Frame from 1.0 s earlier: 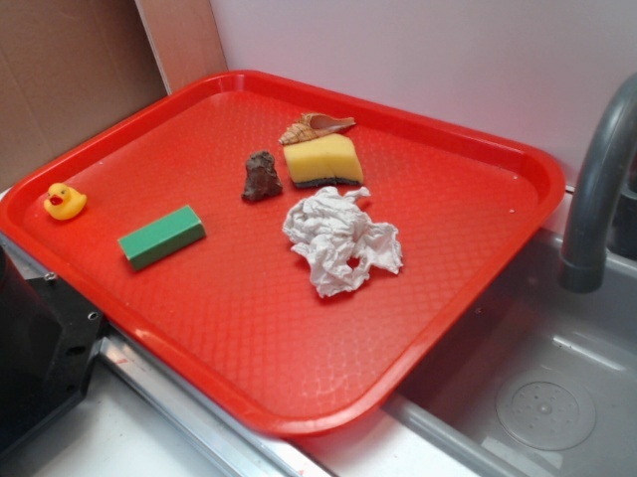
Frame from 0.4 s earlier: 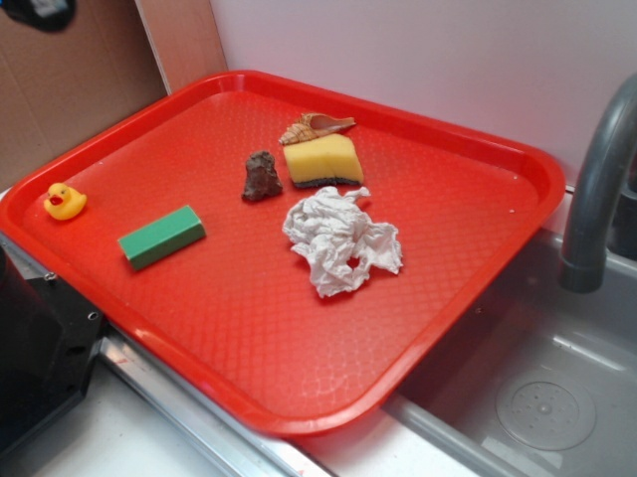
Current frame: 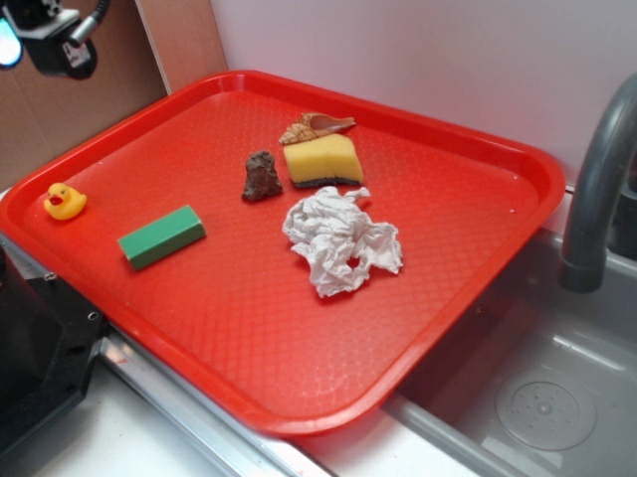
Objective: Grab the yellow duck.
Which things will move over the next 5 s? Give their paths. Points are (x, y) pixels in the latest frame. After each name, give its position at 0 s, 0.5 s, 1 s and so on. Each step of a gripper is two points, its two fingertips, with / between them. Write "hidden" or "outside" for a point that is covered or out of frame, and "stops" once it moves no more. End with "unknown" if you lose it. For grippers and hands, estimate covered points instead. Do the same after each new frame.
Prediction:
yellow rubber duck: (65, 202) (65, 202) (65, 202) (67, 202) hidden (87, 198) stops
robot's right gripper: (6, 67)/(70, 75) outside/(39, 134) (24, 172)/(79, 177) (28, 194)/(83, 204) (47, 218)/(91, 232) (27, 234)/(46, 246) (68, 114)/(84, 122) (71, 91)/(112, 109) (66, 110)/(107, 132) (67, 160)/(98, 182) (66, 171)/(97, 197)

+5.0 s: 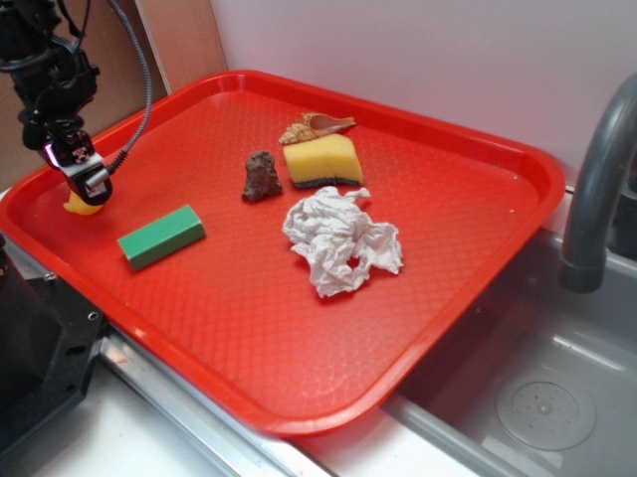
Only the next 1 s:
yellow rubber duck: (85, 198) (85, 199) (86, 172)
robot's right gripper: (66, 171)/(97, 197) (83, 195)/(106, 216) (86, 183)/(109, 200)

